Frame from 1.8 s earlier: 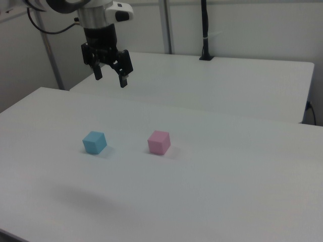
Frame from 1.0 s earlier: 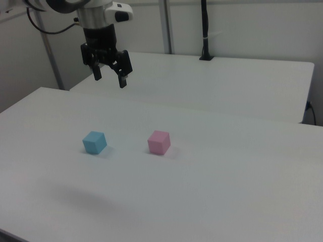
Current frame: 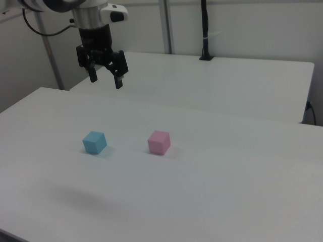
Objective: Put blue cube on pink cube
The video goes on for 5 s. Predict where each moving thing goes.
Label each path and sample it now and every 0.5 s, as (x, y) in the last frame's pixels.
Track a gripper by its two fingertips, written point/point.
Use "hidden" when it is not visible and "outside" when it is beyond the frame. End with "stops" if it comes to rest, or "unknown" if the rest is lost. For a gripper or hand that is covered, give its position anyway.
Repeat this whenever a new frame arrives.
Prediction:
gripper: (119, 87)/(96, 82) (120, 87)/(97, 82) (121, 87)/(97, 82) (121, 87)/(97, 83) (122, 88)/(98, 83) (119, 96)/(95, 90) (113, 107)/(92, 99) (101, 120)/(83, 111) (99, 135)/(82, 129) (101, 138)/(86, 133) (100, 144)/(85, 139)

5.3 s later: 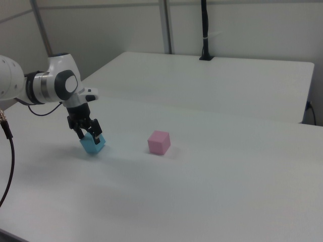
blue cube: (93, 143) (94, 143) (95, 143) (96, 135) (98, 127) (99, 117) (105, 106) (118, 104) (131, 107) (143, 111) (149, 119)
gripper: (98, 144)/(83, 140) (100, 133)/(85, 129) (100, 138)/(86, 134) (102, 142)/(88, 139) (100, 136)/(91, 134) (103, 117)/(94, 115) (110, 104)/(99, 103) (122, 102)/(111, 101) (137, 103)/(126, 101) (149, 111)/(138, 109) (154, 119)/(143, 118)

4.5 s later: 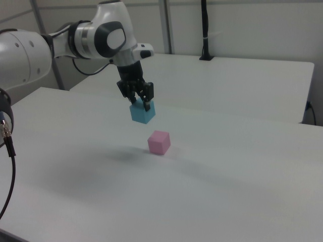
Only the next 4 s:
blue cube: (142, 111) (149, 118) (155, 126) (157, 129) stops
gripper: (148, 110)/(137, 108) (154, 119)/(143, 117) (161, 125)/(150, 124) (163, 127)/(152, 126) (166, 128)/(150, 127) (168, 121)/(150, 120) (147, 90)/(129, 86) (117, 77)/(98, 73) (110, 89)/(91, 85)

